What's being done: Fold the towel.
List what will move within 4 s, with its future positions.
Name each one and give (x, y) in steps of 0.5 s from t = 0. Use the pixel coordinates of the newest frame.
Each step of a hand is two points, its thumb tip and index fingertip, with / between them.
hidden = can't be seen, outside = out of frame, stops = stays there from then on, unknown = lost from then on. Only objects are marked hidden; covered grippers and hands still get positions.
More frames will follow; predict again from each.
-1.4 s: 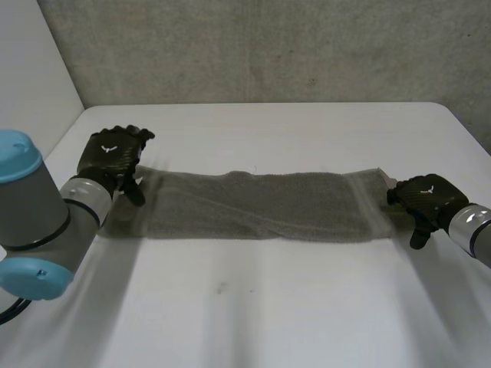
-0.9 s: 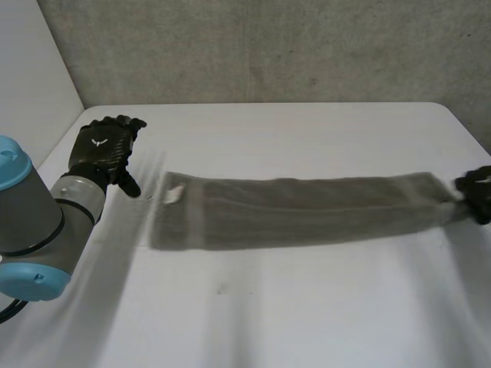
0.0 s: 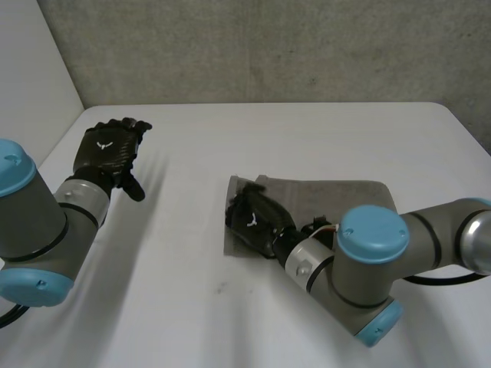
gray towel: (313, 218) (314, 218) (315, 219) (314, 218) (311, 218) (300, 216) (276, 217) (276, 219) (269, 219)
left robot hand: (140, 198)/(150, 127) (220, 217)/(238, 166) (249, 240)/(267, 204) (243, 243)/(259, 214) (233, 249)/(251, 212) (209, 244)/(229, 196) (181, 211)/(196, 154) (227, 183)/(239, 128) (231, 233)/(241, 187)
right robot hand: (239, 225)/(229, 216) (342, 243)/(325, 197) (391, 258)/(371, 195) (391, 261)/(374, 202) (385, 249)/(376, 208) (353, 227)/(348, 204) (252, 241)/(240, 220) (332, 221)/(315, 155) (317, 232)/(299, 175)

